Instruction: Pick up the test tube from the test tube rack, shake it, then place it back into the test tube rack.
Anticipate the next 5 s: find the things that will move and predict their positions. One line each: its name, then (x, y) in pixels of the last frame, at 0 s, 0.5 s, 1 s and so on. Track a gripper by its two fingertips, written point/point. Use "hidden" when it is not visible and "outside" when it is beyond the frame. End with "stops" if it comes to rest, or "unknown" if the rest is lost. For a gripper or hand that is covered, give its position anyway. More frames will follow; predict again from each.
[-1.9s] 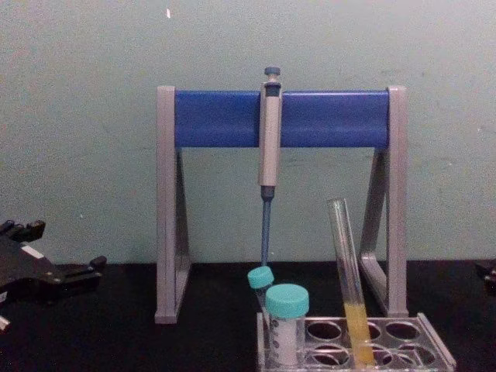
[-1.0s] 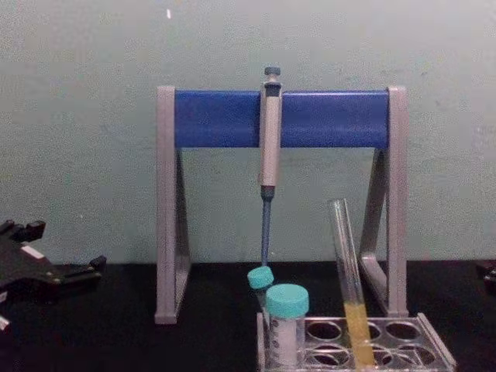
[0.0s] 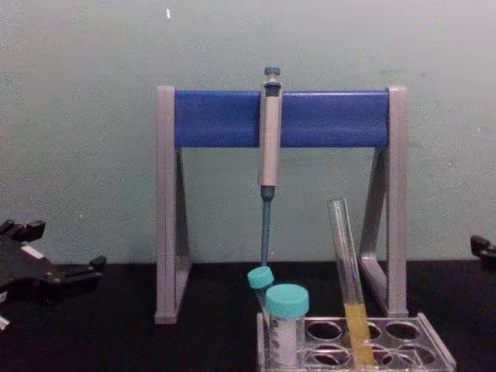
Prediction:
glass test tube with yellow liquid: (352, 288) (352, 288) (352, 288) (352, 288) (352, 288) (352, 288) (352, 288) (352, 288) (353, 287) (358, 281) (365, 250)
robot's right gripper: (479, 245)/outside (428, 219)/(480, 191) (369, 231)/(413, 203) (334, 250)/(374, 221) (323, 254)/(363, 225) (320, 256)/(360, 228) (321, 254)/(362, 227) (324, 251)/(357, 230) (335, 244)/(349, 235) (338, 243)/(348, 236) (339, 242)/(349, 235)

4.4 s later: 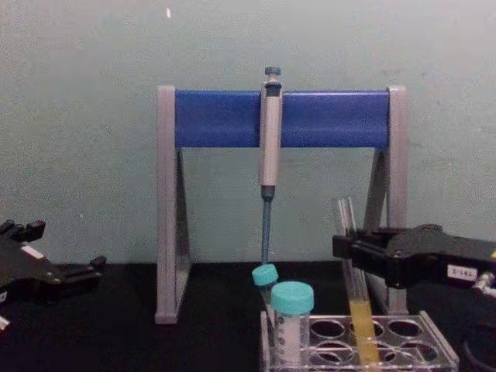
glass test tube with yellow liquid: (357, 287) (364, 256) (371, 225) (377, 199) (377, 188) (377, 178) (390, 202) (456, 214) (436, 203) (416, 192) (408, 190)
robot's right gripper: (338, 243)/(348, 236) (338, 243)/(348, 236) (338, 217)/(348, 211) (379, 136)/(389, 132) (408, 120)/(420, 116) (369, 124)/(378, 120) (379, 143)/(386, 137) (444, 158)/(453, 152) (449, 121)/(460, 116) (391, 111)/(400, 108) (404, 127)/(411, 124)

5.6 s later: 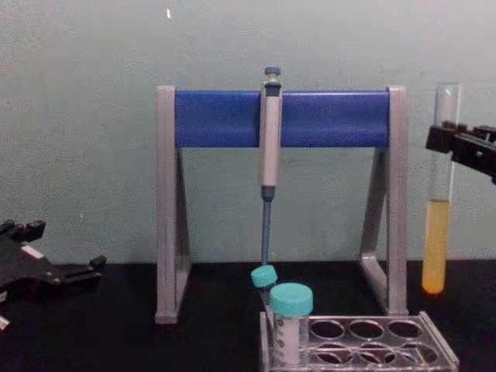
glass test tube with yellow liquid: (441, 188) (398, 178) (379, 184) (410, 186) (386, 166) (380, 166) (388, 180) (386, 198) (378, 216) (371, 229) (366, 244)
robot's right gripper: (433, 133)/(442, 129) (383, 126)/(394, 122) (366, 133)/(374, 127) (406, 131)/(415, 125) (382, 111)/(392, 106) (371, 105)/(379, 103) (391, 118)/(400, 115) (380, 142)/(388, 138) (371, 164)/(379, 159) (361, 177)/(370, 172) (354, 193)/(362, 187)

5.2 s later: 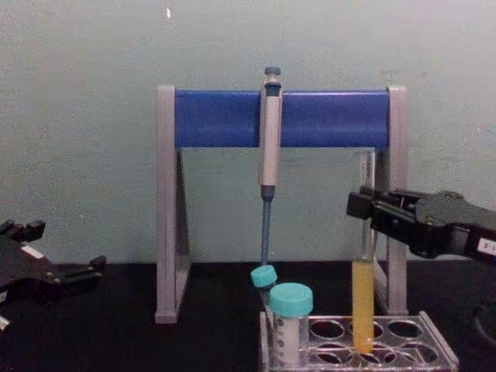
glass test tube with yellow liquid: (364, 251) (363, 265) (361, 280) (358, 286) (357, 288) (357, 288) (356, 289) stops
robot's right gripper: (353, 200)/(361, 194) (352, 214)/(360, 208) (347, 234)/(355, 228) (345, 241)/(353, 235) (343, 246)/(351, 239) (343, 246)/(351, 239) (343, 247)/(351, 240) (332, 253)/(356, 233) (329, 257)/(362, 230) (335, 206)/(373, 180) (407, 153)/(465, 134)

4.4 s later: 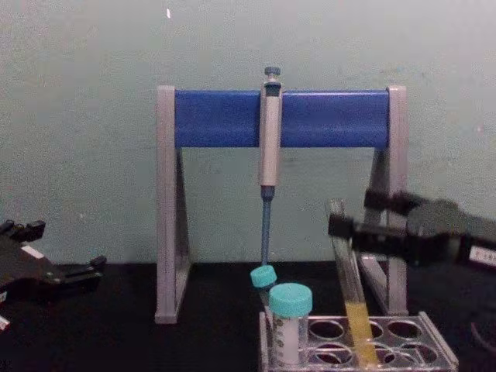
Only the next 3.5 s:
robot's right gripper: (332, 227)/(367, 199) (395, 143)/(452, 122) (436, 232)/outside (435, 268)/outside stops

